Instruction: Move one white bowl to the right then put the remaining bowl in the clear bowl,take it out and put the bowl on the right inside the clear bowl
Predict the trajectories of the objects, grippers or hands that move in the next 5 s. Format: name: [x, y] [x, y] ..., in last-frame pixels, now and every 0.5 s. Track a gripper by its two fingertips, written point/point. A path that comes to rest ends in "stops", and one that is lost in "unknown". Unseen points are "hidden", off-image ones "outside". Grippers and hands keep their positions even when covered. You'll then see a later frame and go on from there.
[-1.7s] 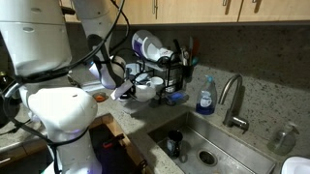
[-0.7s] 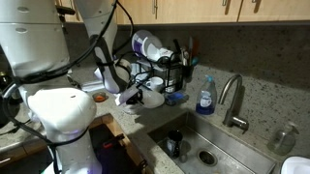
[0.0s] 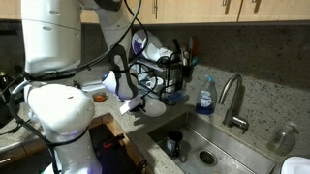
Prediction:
gripper: [144, 111]/[143, 112] [146, 114]/[145, 115] [146, 114]/[145, 115] [151, 112]/[144, 116] [149, 110]/[140, 117] [143, 109]/[133, 116] [135, 107]/[124, 115] [127, 102]/[117, 111] [119, 92]/[111, 102] [113, 83]/[107, 93] [117, 85]/[111, 94]

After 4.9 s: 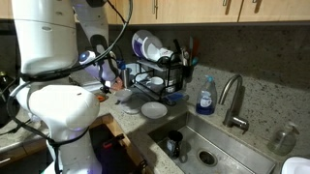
small white bowl: [124, 95] [124, 95] [124, 95] [123, 94] [123, 93] [125, 88] [128, 85] [132, 86] [133, 88] [134, 91] [136, 97]
gripper: [115, 83]/[110, 92] [120, 90]/[114, 99] [119, 97]/[115, 101] [116, 98]/[116, 99] [116, 97]/[116, 98] [119, 92]/[118, 92] [122, 88]/[121, 88] [125, 89]/[124, 89] [125, 90]/[124, 91] [126, 94]/[125, 94] [126, 99]/[125, 99]

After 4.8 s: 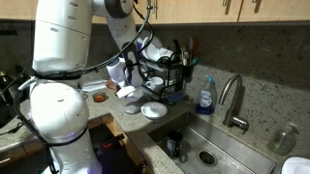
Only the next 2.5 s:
small white bowl: [135, 94] [136, 101] [135, 101] [133, 101] stops
gripper: [126, 96]/[125, 97] [128, 102]/[127, 103] [126, 104]/[125, 104] [125, 104]/[124, 105] [126, 102]/[121, 106] [125, 95]/[117, 102]

